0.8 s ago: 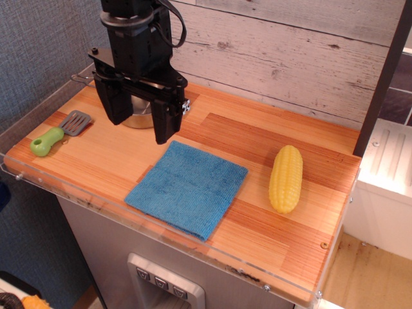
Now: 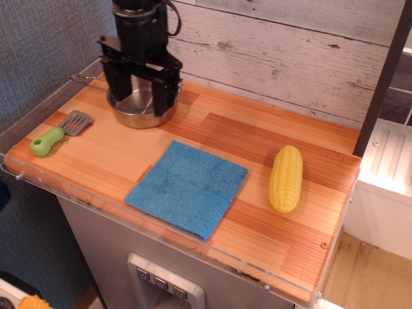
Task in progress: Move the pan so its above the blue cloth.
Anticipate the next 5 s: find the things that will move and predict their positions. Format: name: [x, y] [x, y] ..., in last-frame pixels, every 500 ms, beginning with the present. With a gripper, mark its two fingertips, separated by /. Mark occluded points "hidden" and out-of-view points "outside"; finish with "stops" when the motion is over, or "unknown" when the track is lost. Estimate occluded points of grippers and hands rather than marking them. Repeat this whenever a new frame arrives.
small steel pan: [140, 99] [140, 99] [142, 99] [138, 98] [132, 86] [191, 73] [230, 97] [235, 120] [234, 127] [240, 123] [244, 122]
black robot gripper: [120, 100]/[160, 116] [144, 104]/[179, 117] [163, 106]/[185, 117] [164, 105]/[178, 114] [163, 91]/[173, 100] [225, 83]/[235, 90] [264, 109]/[276, 117] [268, 131]/[279, 140] [265, 138]/[275, 147] [262, 130]/[281, 140] [255, 120]/[288, 133]

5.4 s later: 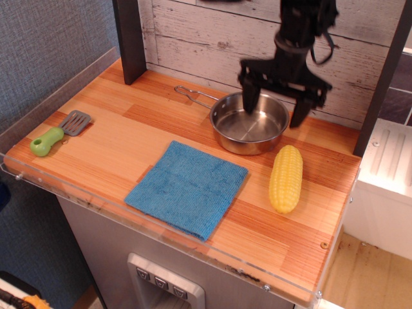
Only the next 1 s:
black robot gripper: [248, 113]/[294, 127] [218, 80]/[265, 96] [176, 86]/[225, 102]

